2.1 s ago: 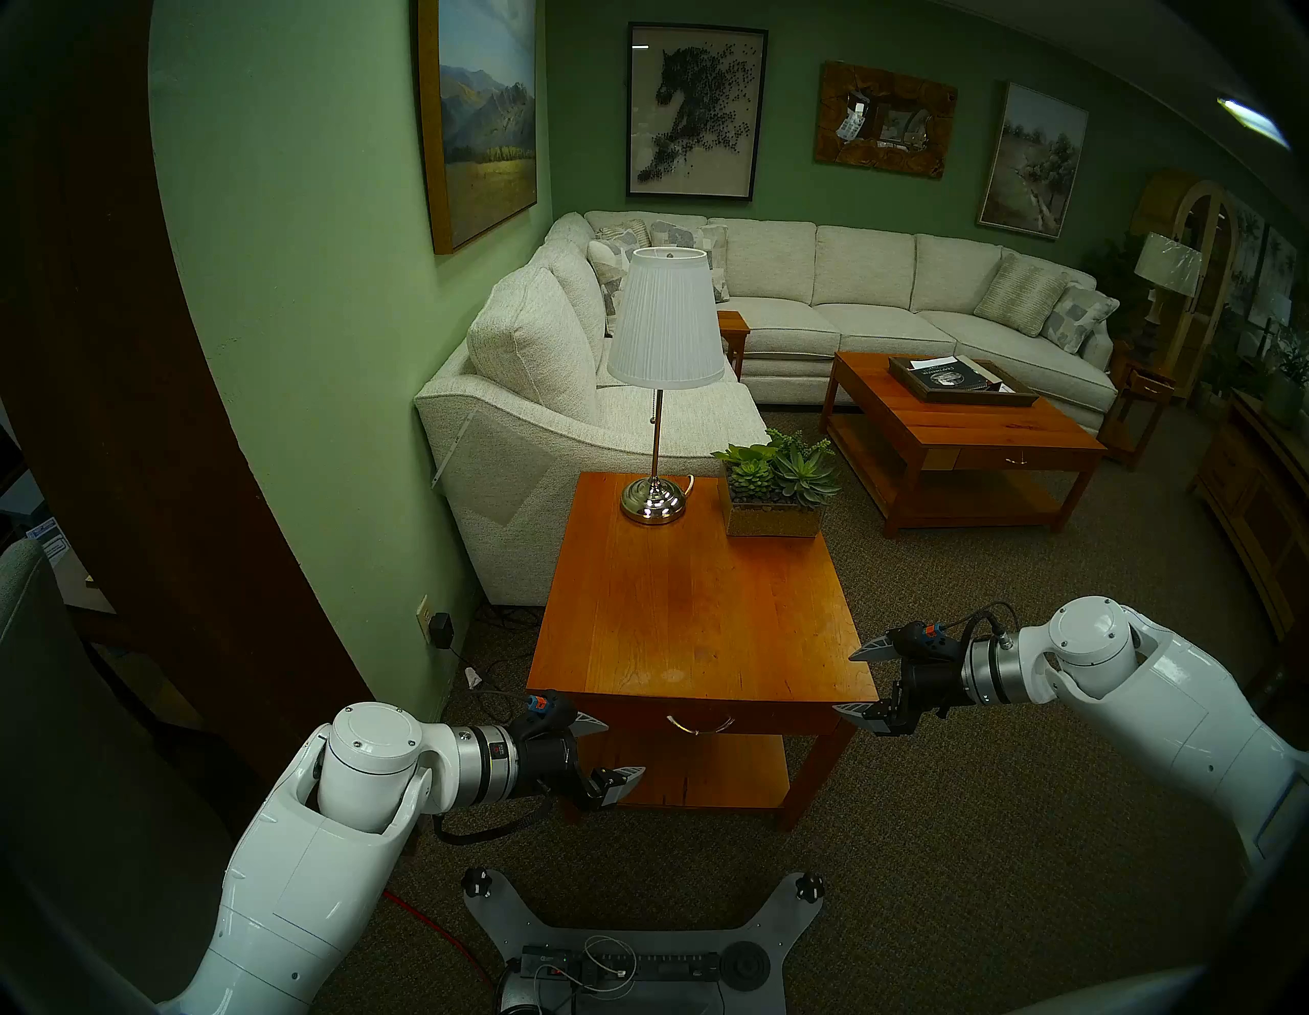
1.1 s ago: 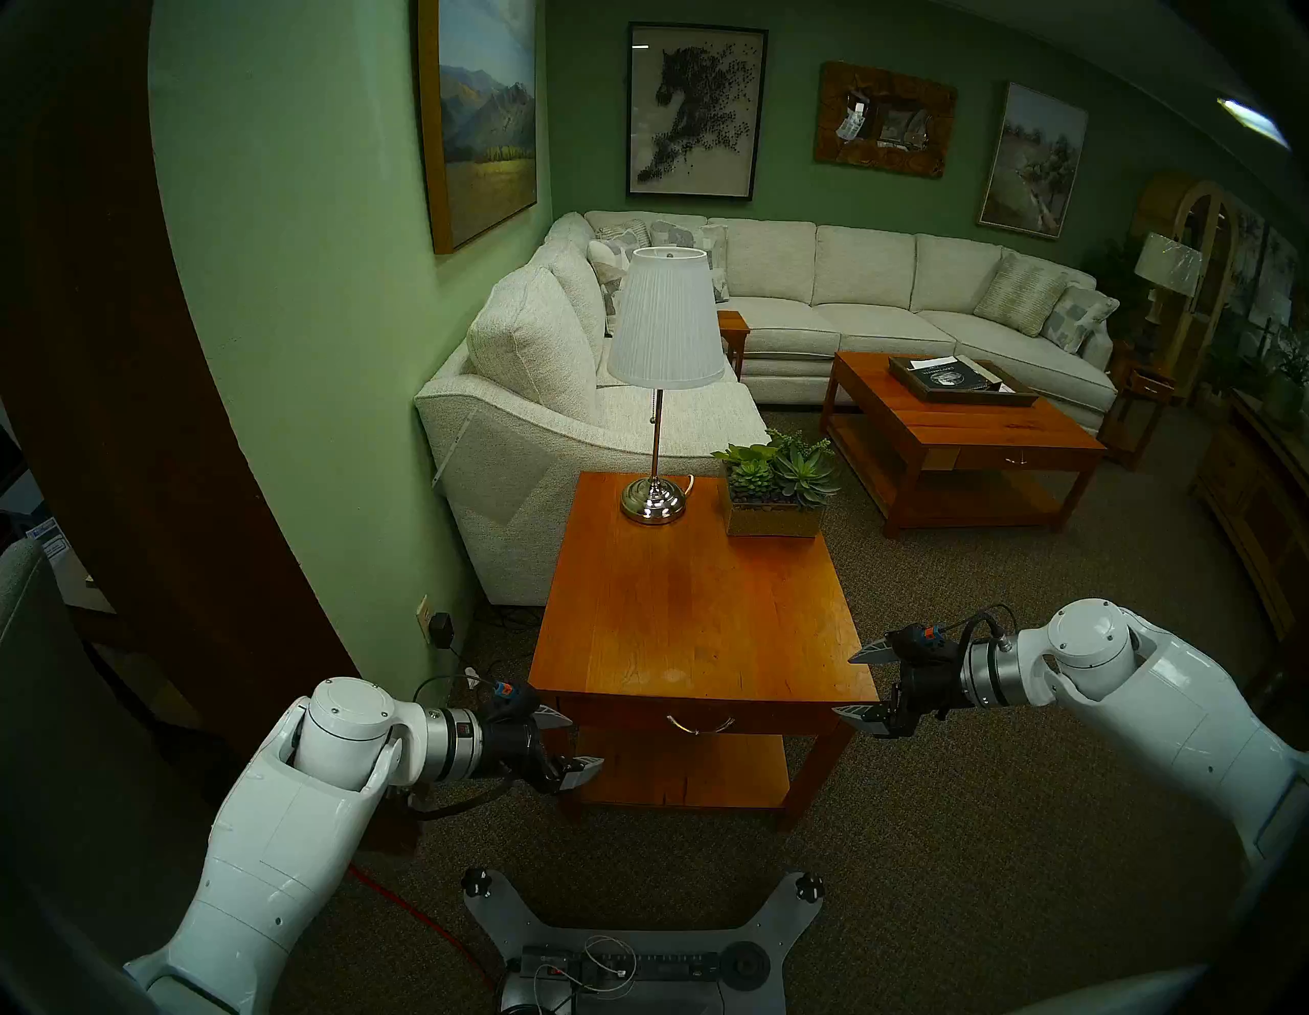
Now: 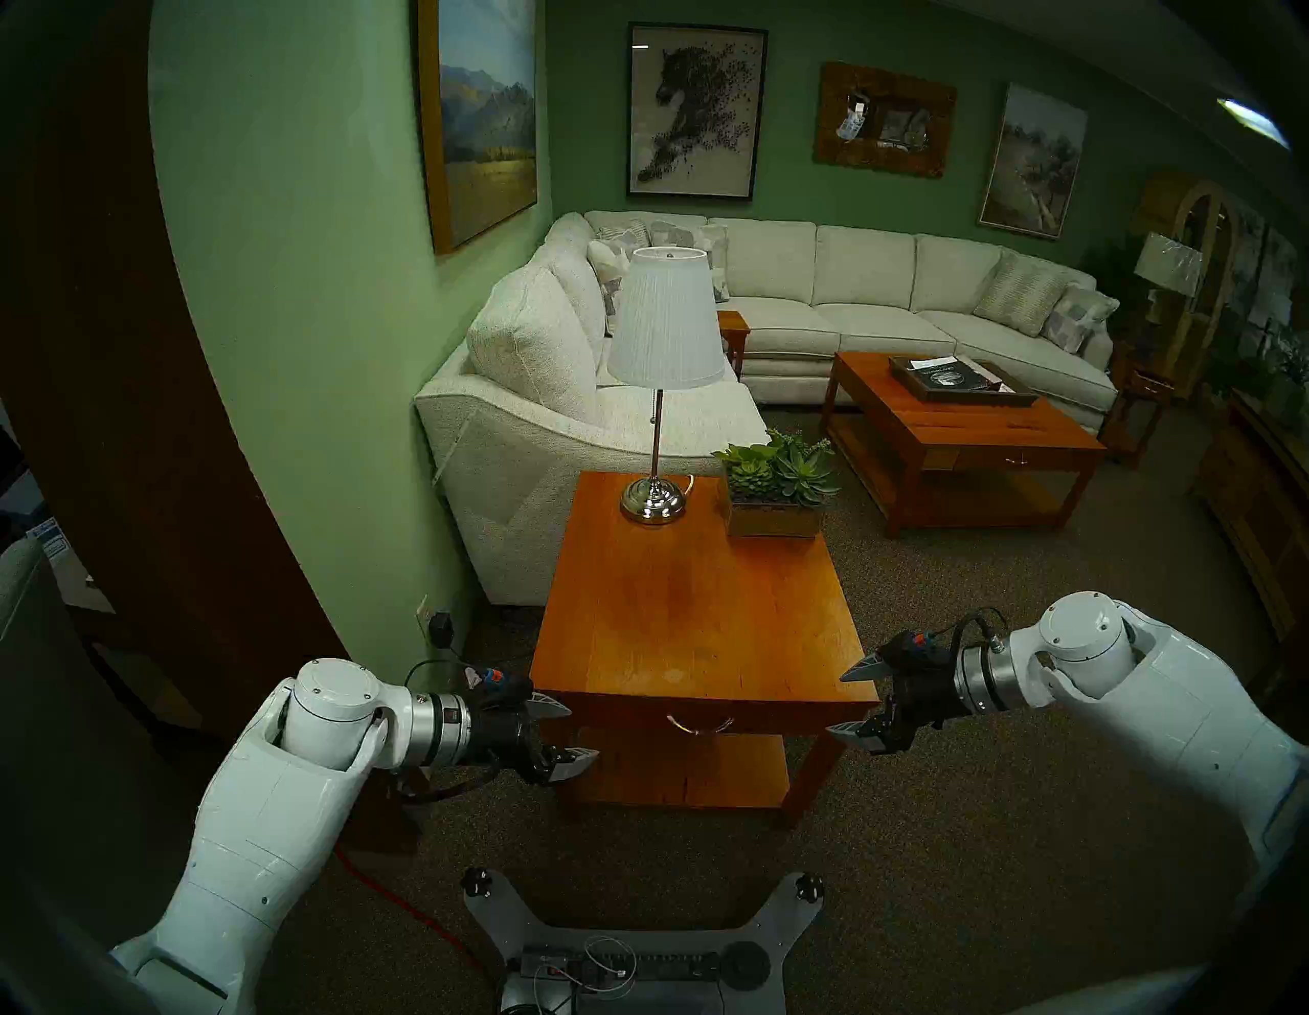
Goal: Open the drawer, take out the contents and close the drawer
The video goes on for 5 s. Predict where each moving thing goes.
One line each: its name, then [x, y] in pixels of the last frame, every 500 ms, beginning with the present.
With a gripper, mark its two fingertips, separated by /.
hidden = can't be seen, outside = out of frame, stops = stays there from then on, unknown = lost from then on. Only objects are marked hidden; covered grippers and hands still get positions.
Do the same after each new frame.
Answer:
robot's right gripper: [870, 679]/[859, 728] [859, 713]/[849, 765] [845, 746]/[833, 804] [822, 750]/[803, 805] [792, 766]/[781, 822] [771, 776]/[771, 779] [754, 767]/[754, 768] [732, 763]/[732, 764] [730, 760]/[730, 761] [742, 745]/[742, 746] [738, 749]/[738, 751]

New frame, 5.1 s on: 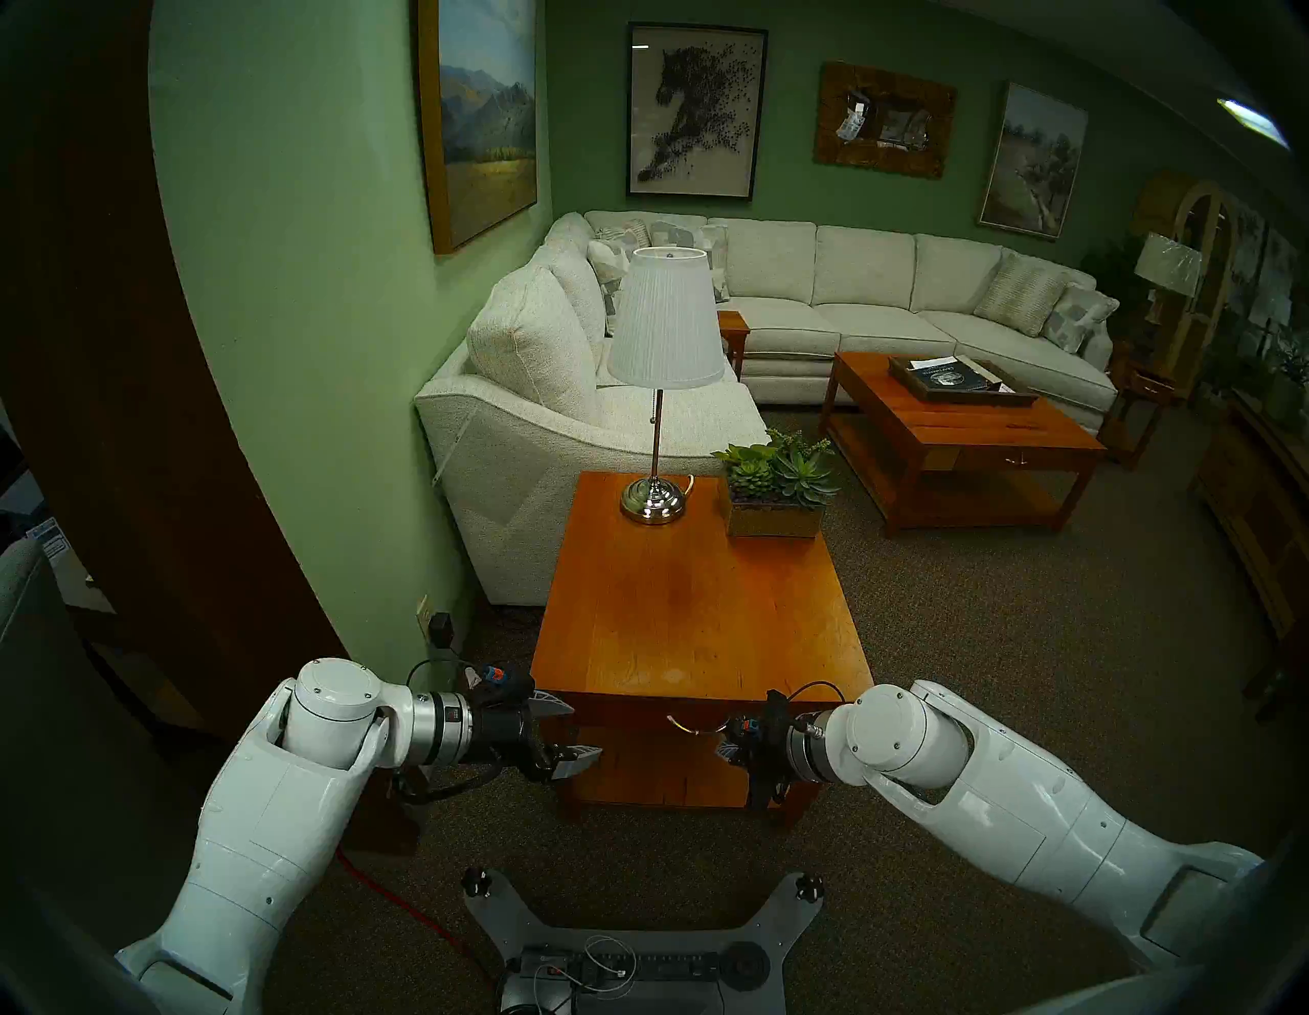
robot's right gripper: [739, 752]/[739, 753] [741, 750]/[741, 751] [720, 783]/[719, 784] [726, 772]/[726, 773] [717, 772]/[716, 773] [716, 752]/[716, 753] [718, 742]/[717, 743] [711, 737]/[710, 738] [707, 732]/[706, 733] stops

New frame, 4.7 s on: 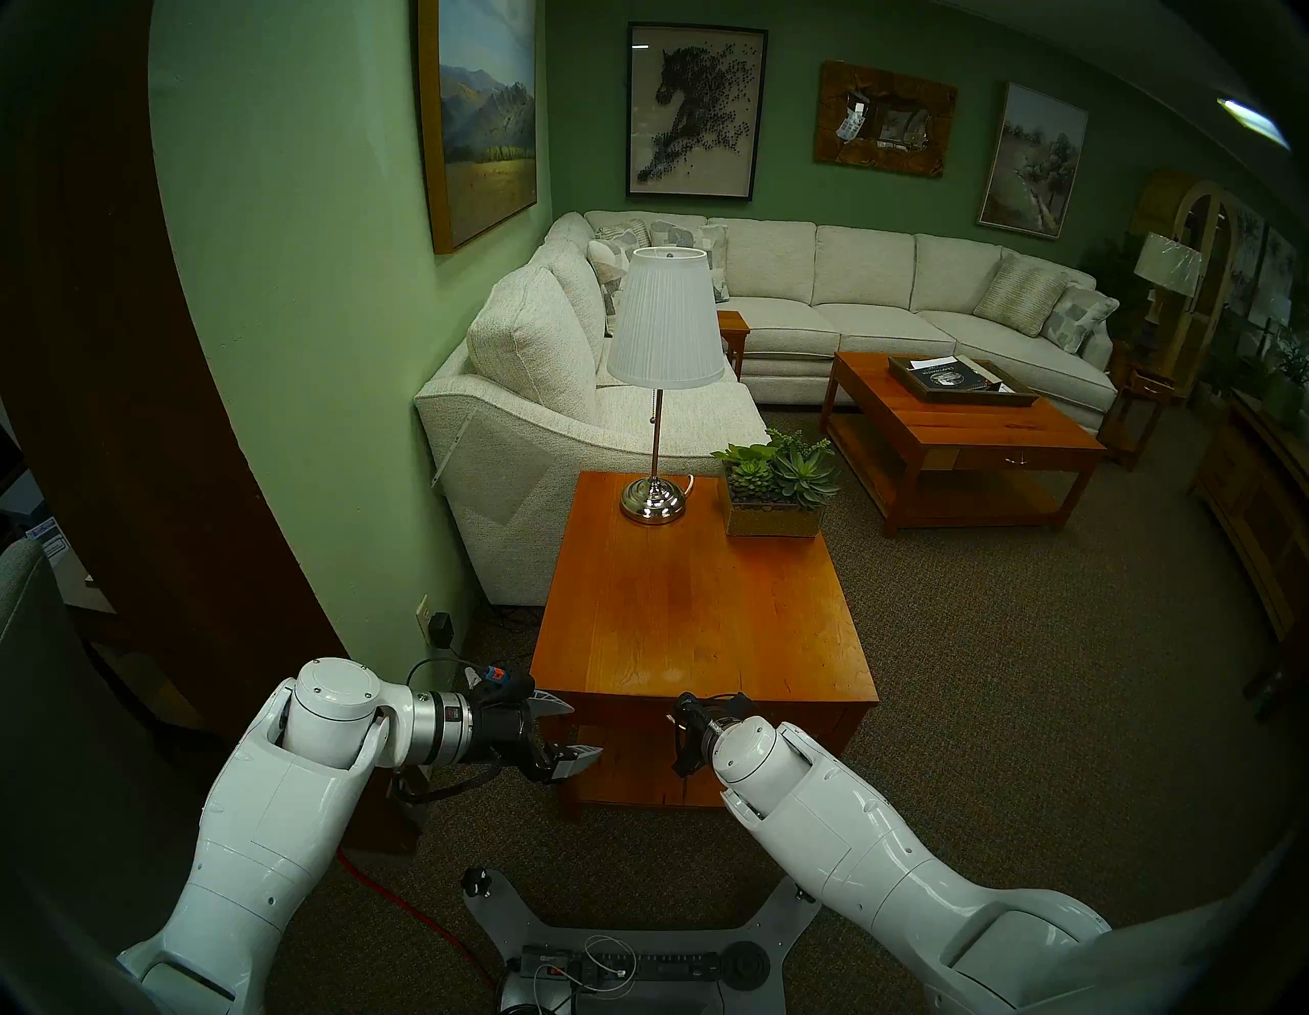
wooden drawer with metal handle: [697, 671] [697, 673] [697, 674] [698, 677] [698, 685] [699, 692] [700, 701] [701, 717] [701, 742] [701, 778] [701, 790]
white plastic blister package: hidden hidden hidden hidden hidden hidden [706, 686] [708, 703] [708, 731] [709, 773] [710, 788]
robot's right gripper: [702, 730]/[701, 731] [701, 739]/[700, 740] [703, 744]/[702, 745] [701, 753]/[700, 754] [701, 766]/[700, 767] [701, 776]/[700, 777] [702, 787]/[701, 788] [704, 806]/[703, 808] [707, 839]/[706, 841] [720, 895]/[719, 897] [764, 896]/[763, 897]

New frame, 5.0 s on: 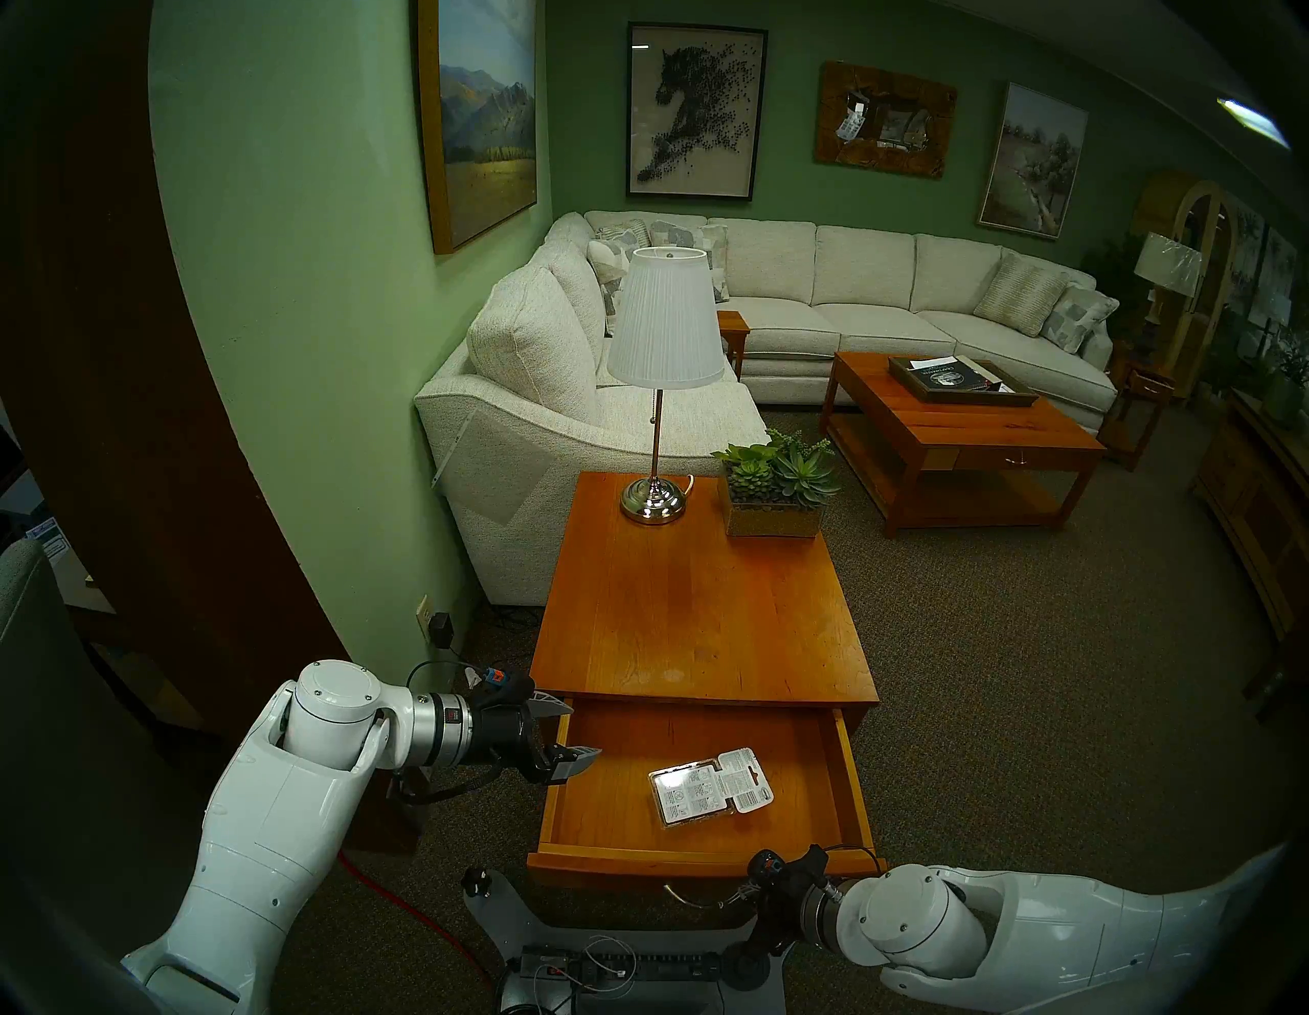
robot's right gripper: [764, 896]/[763, 897] [784, 855]/[783, 856] [814, 818]/[803, 833] [822, 771]/[783, 818] [796, 753]/[758, 796] [784, 748]/[745, 788] [792, 757]/[748, 791] [804, 777]/[758, 807] [813, 793]/[767, 819] [802, 789]/[757, 811] [804, 785]/[758, 804]

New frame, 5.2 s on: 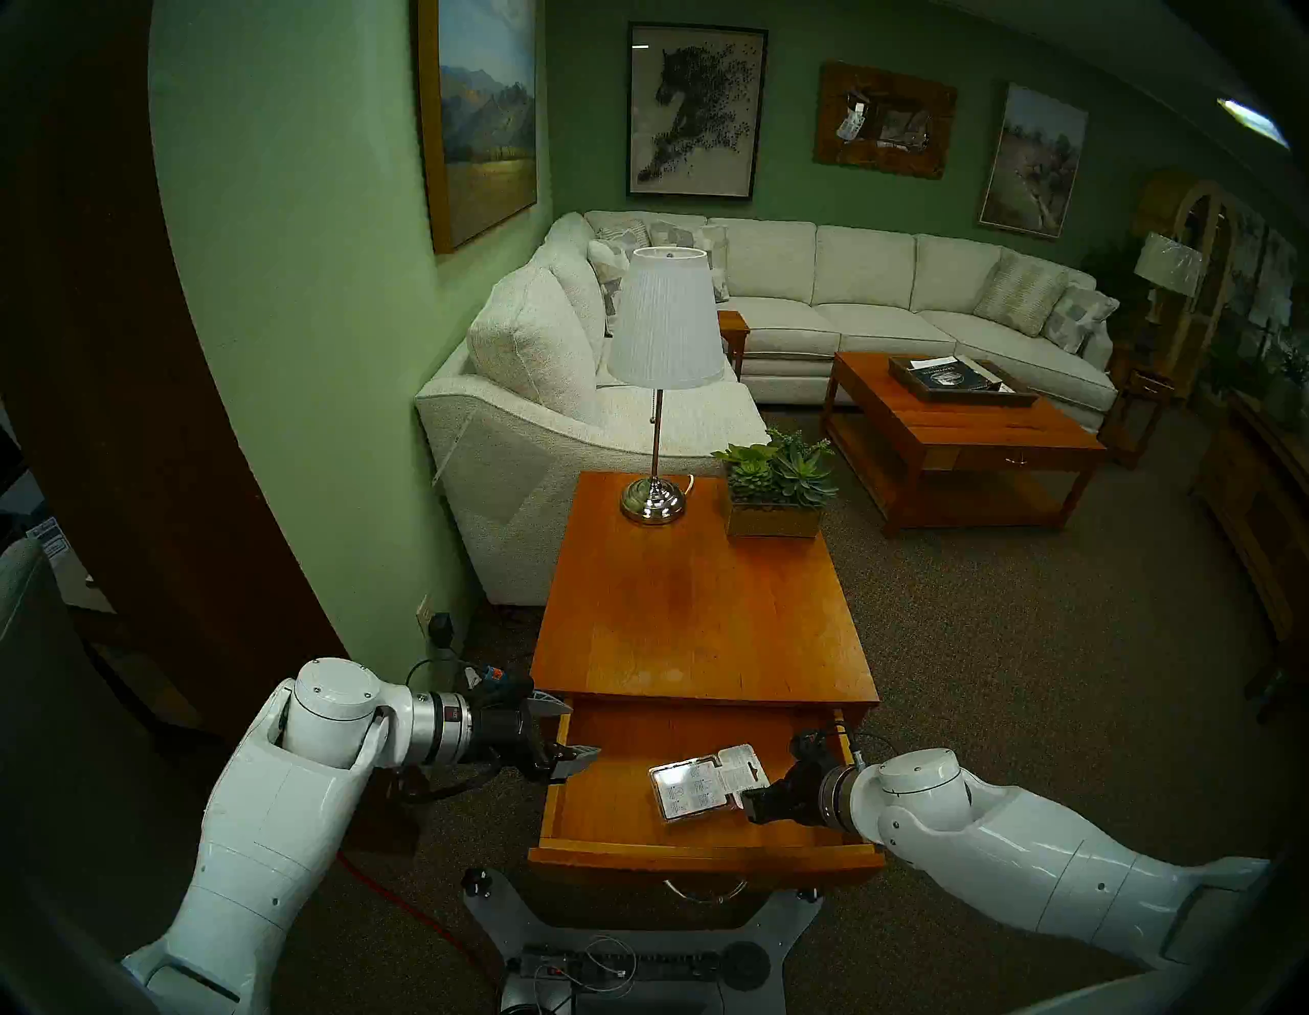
white plastic blister package: [710, 784] [710, 784] [710, 784] [701, 786] [692, 786] [685, 782] [671, 755] [707, 687] [712, 649] [704, 640] [698, 628]
robot's right gripper: [806, 781]/[760, 799] [805, 783]/[760, 800] [790, 773]/[747, 789] [782, 770]/[739, 786] [758, 774]/[757, 775] [746, 764]/[745, 765] [724, 734]/[723, 735] [747, 661]/[746, 661] [762, 615]/[761, 615] [756, 612]/[754, 612] [755, 598]/[754, 598]

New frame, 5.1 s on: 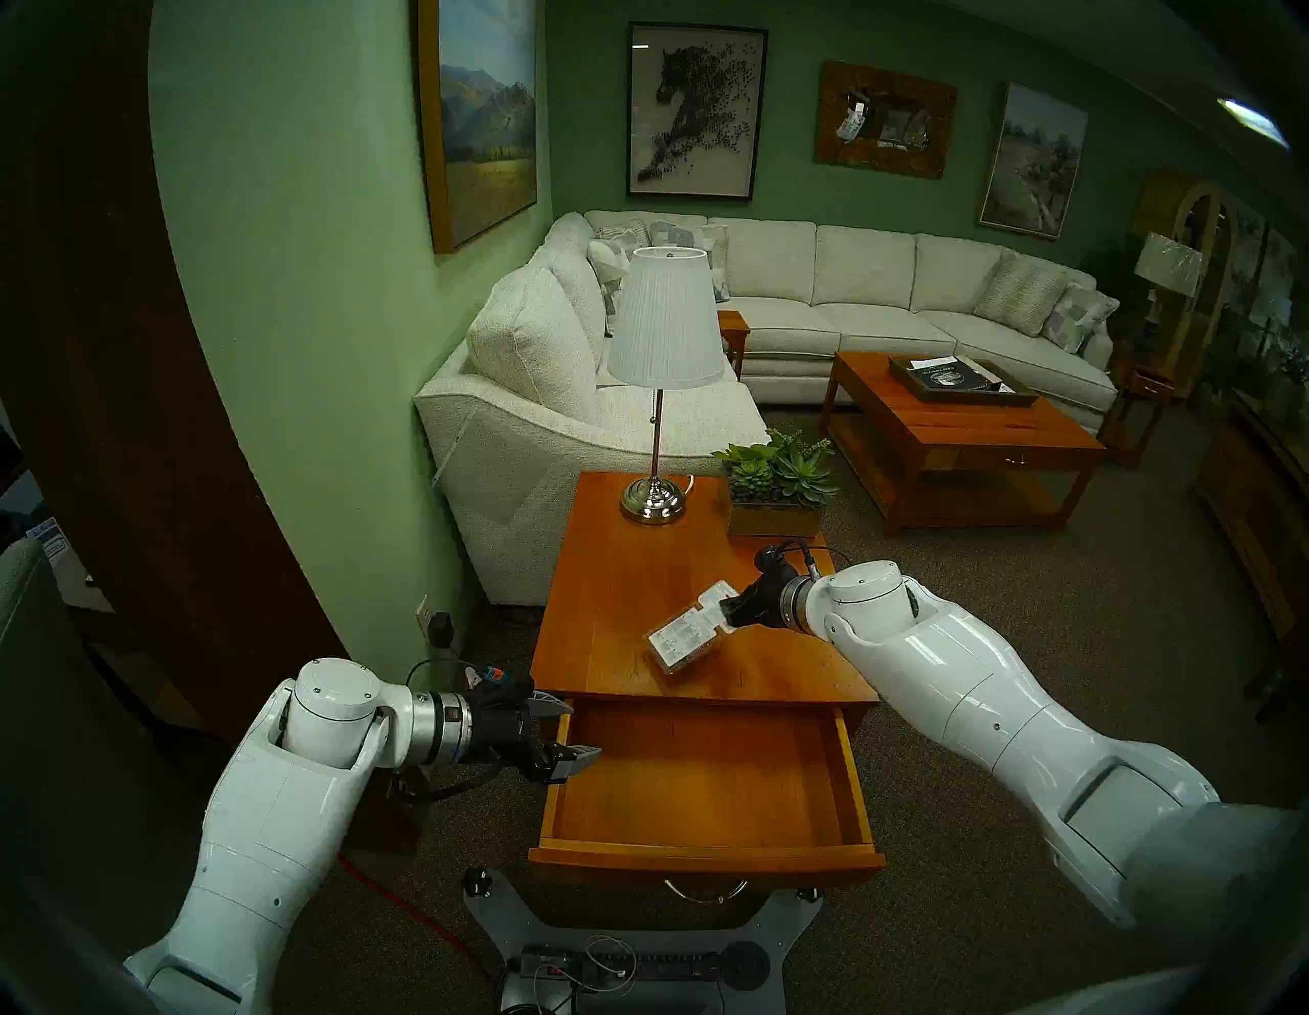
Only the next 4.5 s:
robot's right gripper: [753, 598]/[752, 599] [771, 588]/[731, 613] [748, 645]/[712, 679] [743, 697]/[710, 739] [749, 767]/[720, 819] [762, 814]/[738, 877] [790, 816]/[760, 882] [798, 817]/[764, 878] [783, 839]/[752, 902] [772, 852]/[744, 915]

